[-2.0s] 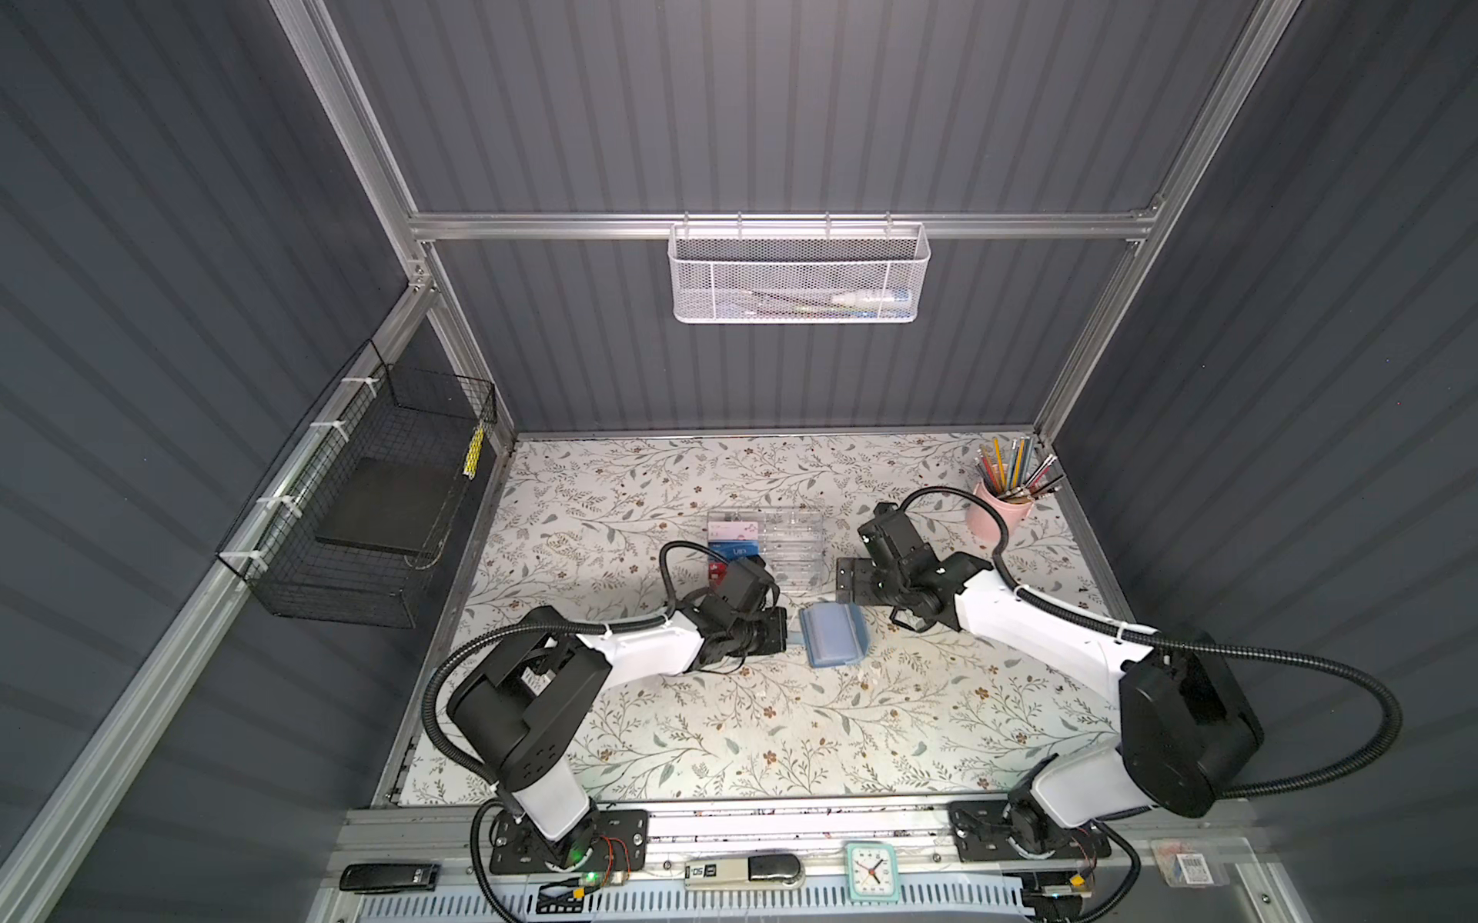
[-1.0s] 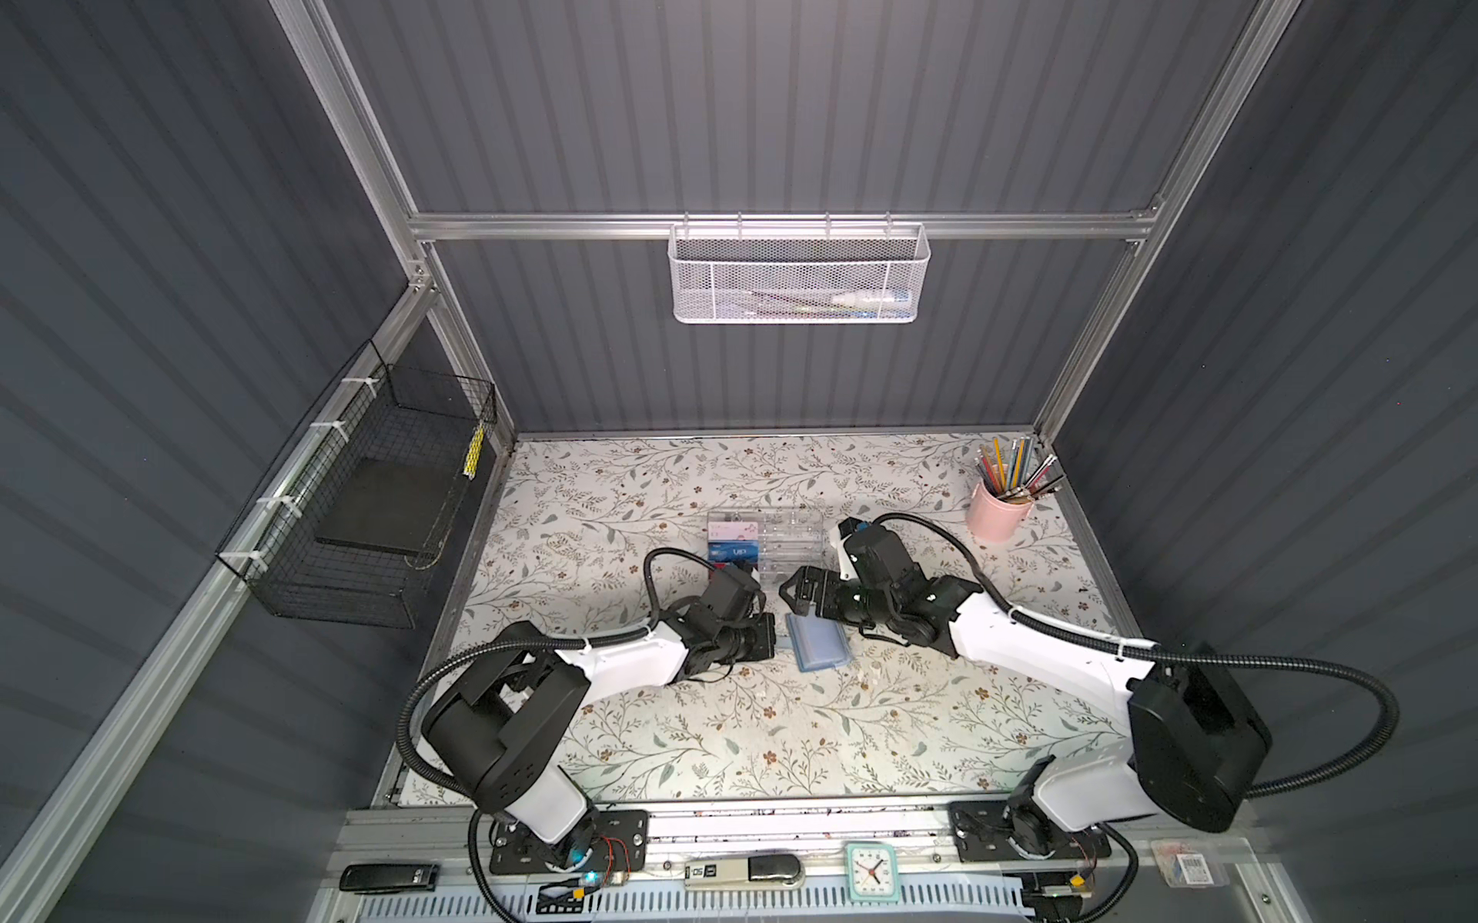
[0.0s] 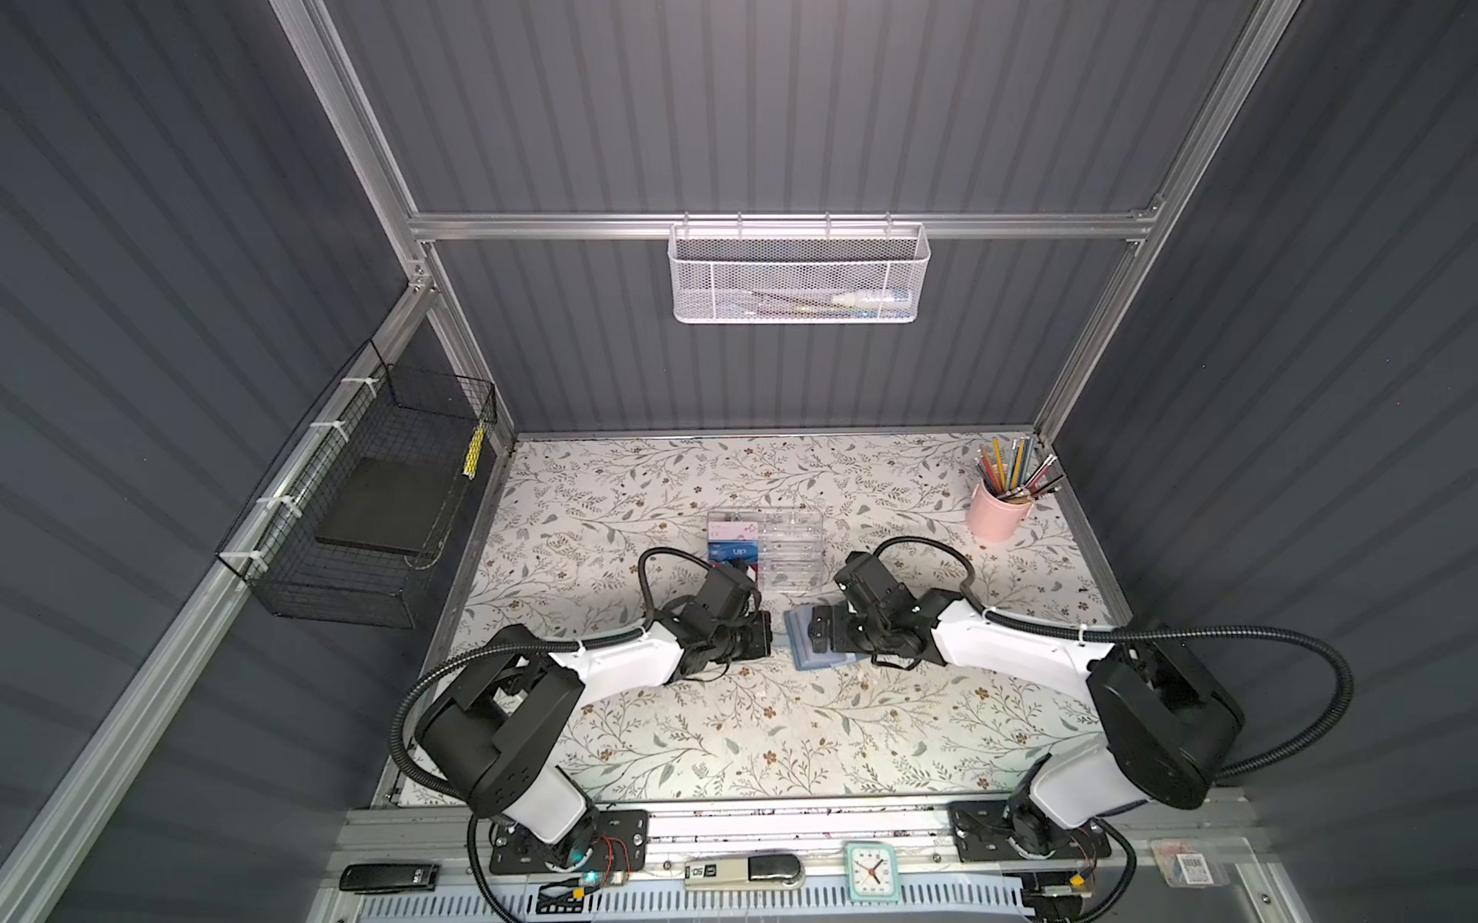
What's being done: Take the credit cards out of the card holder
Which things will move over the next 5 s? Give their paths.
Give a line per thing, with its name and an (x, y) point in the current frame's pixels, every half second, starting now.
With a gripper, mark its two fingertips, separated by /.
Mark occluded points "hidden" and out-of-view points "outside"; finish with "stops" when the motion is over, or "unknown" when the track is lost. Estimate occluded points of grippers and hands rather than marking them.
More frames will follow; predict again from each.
robot's right gripper: (810, 631)/(863, 633) (814, 634)/(867, 630) (826, 635)/(880, 630) (806, 629)/(860, 622) (805, 631)/(859, 625) (814, 629)/(869, 622) (843, 636)/(900, 628) (853, 634)/(911, 627) (844, 631)/(901, 624) (819, 617)/(873, 604) (805, 625)/(857, 609)

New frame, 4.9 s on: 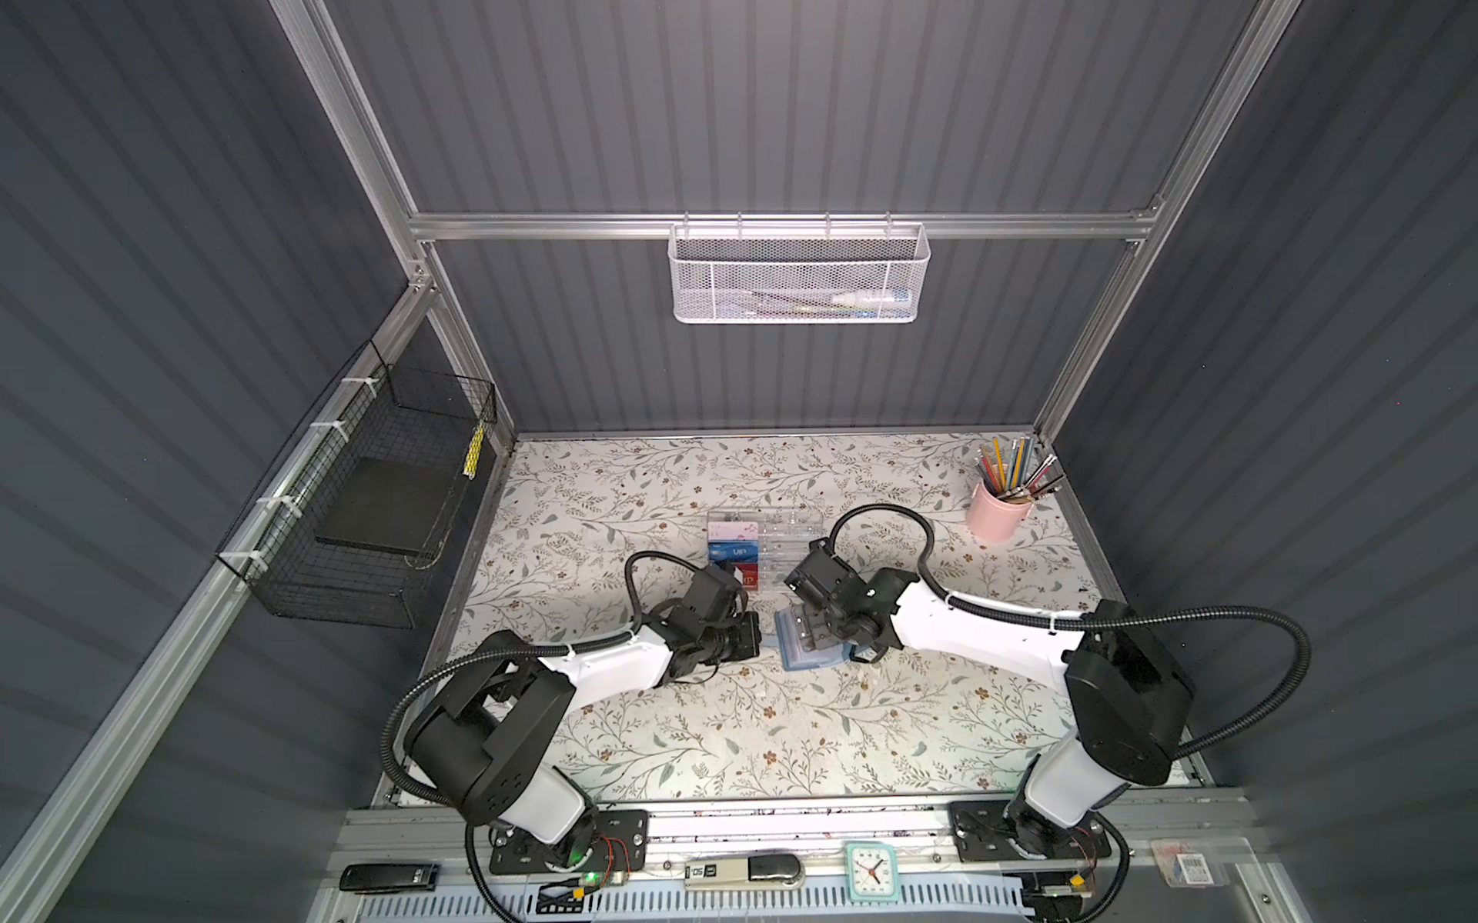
robot's right gripper: (808, 623)/(860, 607) (791, 639)/(838, 621) (794, 637)/(841, 621) (797, 634)/(844, 619) (797, 638)/(844, 623) (811, 631)/(858, 618) (835, 631)/(883, 619) (840, 631)/(889, 620) (820, 638)/(867, 626) (811, 644)/(846, 635) (807, 633)/(839, 625)

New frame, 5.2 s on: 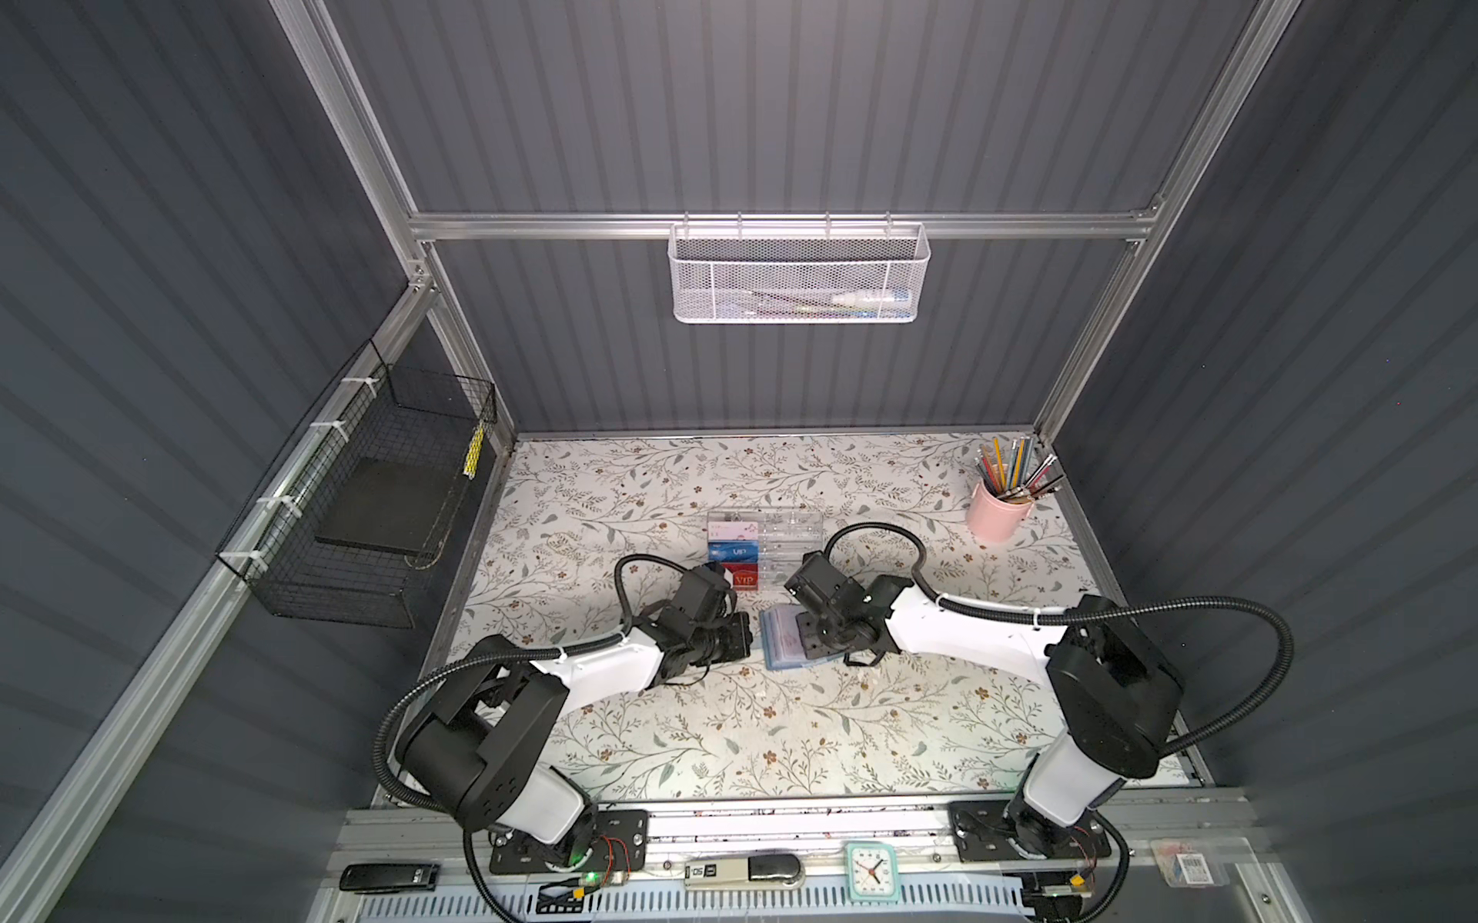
robot's right gripper: (804, 636)/(833, 629) (799, 637)/(813, 634) (792, 627)/(805, 624) (813, 636)/(833, 634) (789, 637)/(812, 633) (781, 637)/(810, 631) (776, 636)/(807, 629) (788, 634)/(819, 628) (804, 628)/(835, 622) (842, 635)/(874, 630) (840, 637)/(871, 633)

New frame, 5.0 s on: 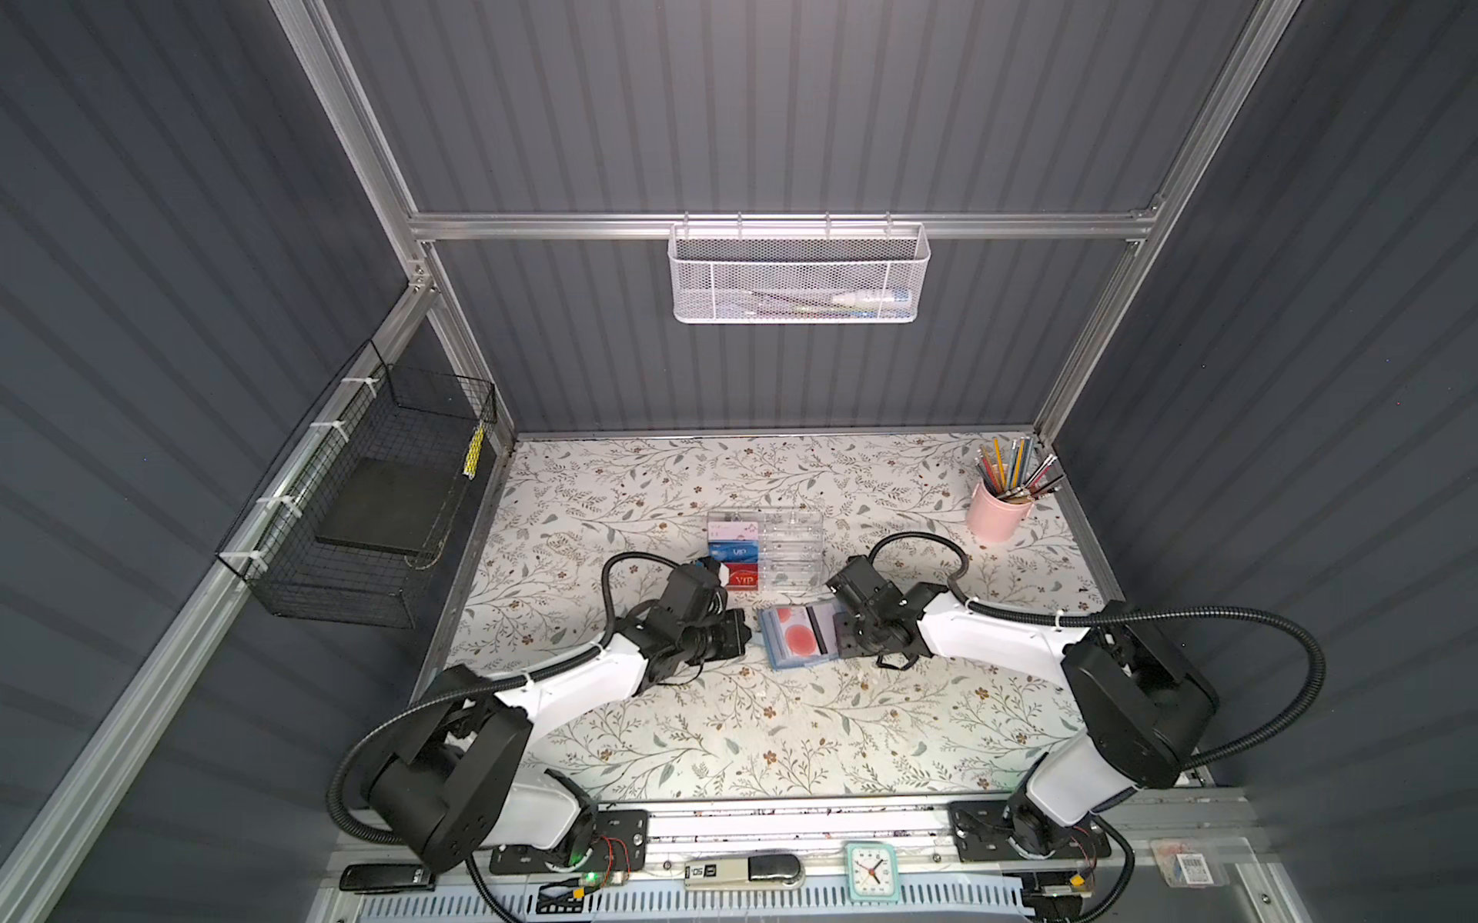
blue card holder: (801, 635) (789, 624) (780, 626) stops
robot's left gripper: (747, 634)/(748, 633) (760, 605)/(762, 605) (753, 623)/(755, 623) (742, 643)/(743, 642) (708, 632)/(756, 623) (691, 623)/(740, 611) (733, 604)/(772, 582) (761, 601)/(790, 572) (740, 636)/(770, 605) (747, 634)/(772, 611) (754, 623)/(779, 607)
robot's right gripper: (840, 637)/(871, 633) (835, 636)/(865, 632) (815, 619)/(846, 616) (784, 622)/(814, 617) (783, 628)/(811, 623) (781, 627)/(808, 622) (783, 628)/(810, 624) (788, 632)/(815, 628) (788, 633)/(815, 630) (793, 630)/(820, 628) (798, 625)/(821, 624)

